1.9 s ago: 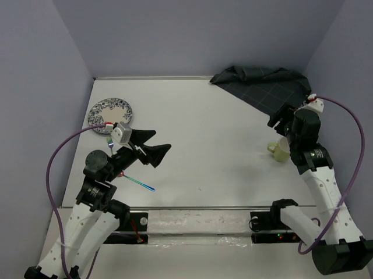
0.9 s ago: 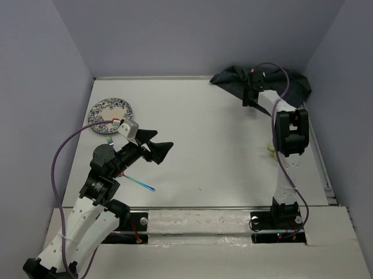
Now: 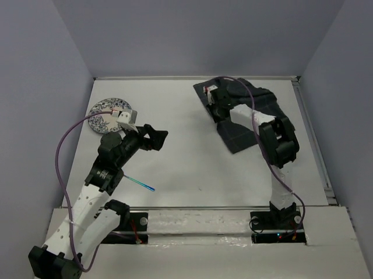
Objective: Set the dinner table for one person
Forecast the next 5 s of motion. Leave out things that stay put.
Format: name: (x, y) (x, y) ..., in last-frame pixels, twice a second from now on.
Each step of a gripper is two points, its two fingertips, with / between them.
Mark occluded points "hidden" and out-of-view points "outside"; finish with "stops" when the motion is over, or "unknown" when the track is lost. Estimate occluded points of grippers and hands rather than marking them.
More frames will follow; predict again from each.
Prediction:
dark plaid cloth placemat: (246, 112) (226, 133) (226, 133) (226, 133) (226, 133) (212, 136) (199, 133) (198, 128) (200, 127) (200, 128) (200, 123)
robot's left gripper: (150, 128)/(167, 131) (161, 131)/(169, 129) (171, 122)/(181, 118) (172, 118)/(179, 116) (175, 116)/(175, 116) (155, 112)/(155, 112) (148, 130)/(148, 130) (149, 133)/(149, 133) (151, 134)/(151, 134) (151, 136)/(151, 136) (149, 126)/(149, 126)
robot's right gripper: (218, 117)/(218, 117) (207, 152)/(216, 148) (209, 146)/(218, 143) (213, 147)/(222, 145) (217, 142)/(226, 141) (226, 158)/(237, 159) (228, 155)/(229, 155) (231, 127)/(241, 130) (240, 154)/(247, 159) (241, 153)/(242, 154) (248, 138)/(248, 138)

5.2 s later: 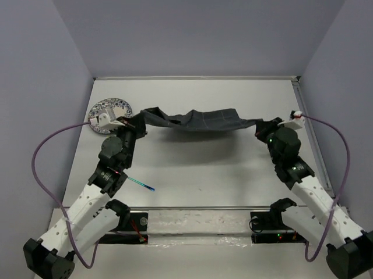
dark plaid cloth placemat: (199, 120) (202, 127) (196, 120) (195, 93) (196, 123) (196, 125) (197, 129) (197, 133) stops
robot's left gripper: (141, 112)/(141, 112) (127, 88)/(127, 88) (136, 85)/(136, 85) (136, 103)/(136, 103) (145, 145)/(145, 145) (146, 148)/(146, 148) (143, 146)/(143, 146) (134, 153)/(143, 143) (121, 136)/(133, 124) (98, 131)/(105, 116) (95, 138)/(101, 125)
robot's right gripper: (258, 120)/(258, 120) (283, 89)/(283, 89) (255, 83)/(255, 83) (253, 93)/(253, 93) (244, 147)/(244, 147) (245, 151)/(245, 151) (246, 158)/(246, 158) (244, 161)/(249, 163) (241, 146)/(249, 150) (232, 149)/(239, 151) (230, 150)/(236, 152)

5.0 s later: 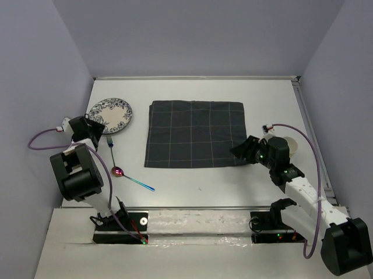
blue floral plate: (110, 116) (110, 116) (112, 108) (119, 98) (163, 88) (180, 110) (197, 133) stops
robot's left gripper: (95, 139)/(101, 126) (97, 133)/(100, 126) (97, 120)/(97, 120) (99, 106)/(99, 106) (138, 95)/(138, 95) (177, 133)/(177, 133) (178, 134)/(178, 134) (180, 131)/(180, 131) (179, 132)/(179, 132) (174, 129)/(184, 121) (152, 110)/(165, 111)
robot's right gripper: (229, 150)/(236, 152) (229, 149)/(235, 151) (229, 150)/(235, 152) (233, 144)/(240, 145) (241, 139)/(248, 140) (248, 137)/(256, 139) (247, 139)/(255, 141) (245, 143)/(253, 145) (244, 146)/(251, 147) (243, 146)/(251, 148) (262, 132)/(268, 135)

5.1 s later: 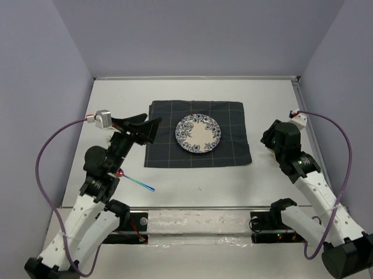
yellow-green mug: (284, 149) (284, 149) (284, 148) (269, 129) (242, 103) (235, 103) stops
robot's left gripper: (147, 114)/(161, 116) (137, 132)/(156, 138) (141, 135)/(159, 144) (140, 136)/(158, 144) (138, 135)/(157, 142) (137, 134)/(156, 140) (131, 133)/(151, 137) (94, 136)/(116, 132) (83, 144)/(104, 133) stops
robot's right gripper: (266, 132)/(272, 135) (283, 130)/(290, 135) (281, 139)/(282, 139) (268, 112)/(268, 112) (235, 96)/(235, 96) (230, 97)/(230, 97) (226, 87)/(239, 86) (151, 144)/(157, 139) (125, 171)/(131, 160) (125, 180)/(129, 171) (127, 182)/(130, 176)

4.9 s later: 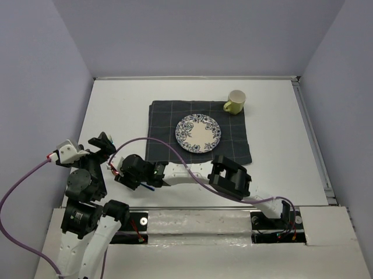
iridescent spoon: (131, 178) (131, 178) (144, 165) (179, 134) (206, 133) (229, 133) stops
robot's left gripper: (82, 143)/(103, 132) (80, 143)/(102, 132) (79, 144)/(100, 134) (82, 143)/(103, 134) (88, 140)/(109, 132) (90, 139)/(111, 132) (91, 139)/(113, 131) (115, 141)/(135, 134) (108, 149)/(126, 138) (106, 162)/(115, 154) (106, 153)/(110, 151)
robot's right gripper: (125, 182)/(127, 176) (130, 178)/(131, 175) (134, 175)/(134, 175) (190, 123)/(190, 123) (230, 126)/(230, 126) (230, 129)/(230, 129) (227, 130)/(231, 130) (225, 120)/(235, 121) (225, 131)/(235, 130) (226, 135)/(237, 134) (225, 137)/(234, 136)

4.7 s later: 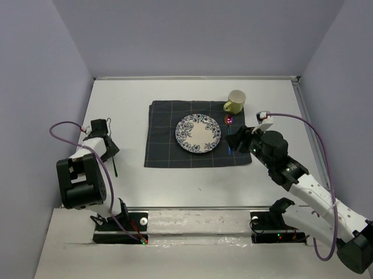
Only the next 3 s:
iridescent fork: (112, 155) (112, 153) (127, 144) (160, 132) (166, 137) stops
robot's left gripper: (105, 159)/(113, 154) (107, 150)/(107, 150) (119, 136)/(119, 136) (163, 123)/(163, 123) (166, 130)/(166, 130) (168, 130)/(168, 130) (155, 127)/(173, 128)
robot's right gripper: (226, 136)/(236, 135) (225, 138)/(234, 136) (227, 137)/(236, 136) (234, 135)/(245, 135) (232, 136)/(243, 136) (230, 137)/(240, 137) (228, 137)/(243, 137)

